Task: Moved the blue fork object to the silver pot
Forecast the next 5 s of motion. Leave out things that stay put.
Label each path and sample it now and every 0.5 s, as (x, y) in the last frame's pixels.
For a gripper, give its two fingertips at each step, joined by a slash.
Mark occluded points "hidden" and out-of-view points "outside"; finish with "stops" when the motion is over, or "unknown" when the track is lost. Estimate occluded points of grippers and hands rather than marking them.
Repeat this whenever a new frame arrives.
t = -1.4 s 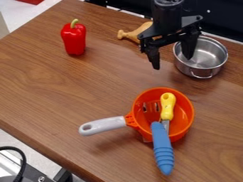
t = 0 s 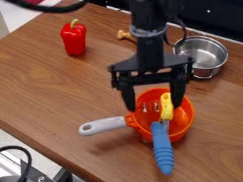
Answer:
blue-handled fork: (160, 141) (160, 141) (160, 141) (160, 141) (161, 141) (162, 128) (161, 115) (164, 105) (168, 97) (183, 82) (201, 68)
yellow-handled toy knife: (167, 113) (167, 113) (167, 113) (167, 113) (167, 113) (167, 109) stops
black robot gripper: (131, 111)/(177, 107) (134, 125)/(180, 123) (137, 140)/(184, 140) (141, 151)/(184, 151) (149, 155)/(177, 155) (150, 142)/(176, 143) (148, 130)/(176, 131) (151, 120)/(179, 121) (156, 112)/(184, 112) (173, 96)/(198, 94) (193, 81)/(215, 77)

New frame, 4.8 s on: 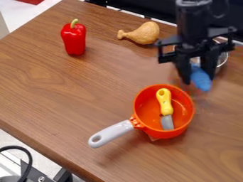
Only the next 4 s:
blue-handled fork: (196, 70) (208, 66) (219, 61) (224, 60) (223, 62) (221, 64) (215, 65) stops
black robot gripper: (187, 84)/(210, 79) (201, 78)/(223, 73) (216, 73)/(237, 66) (221, 71)/(241, 64) (220, 73)/(240, 66) (218, 74)/(239, 67) (211, 73)/(240, 63) (204, 72)/(235, 63) (185, 67)/(219, 58)

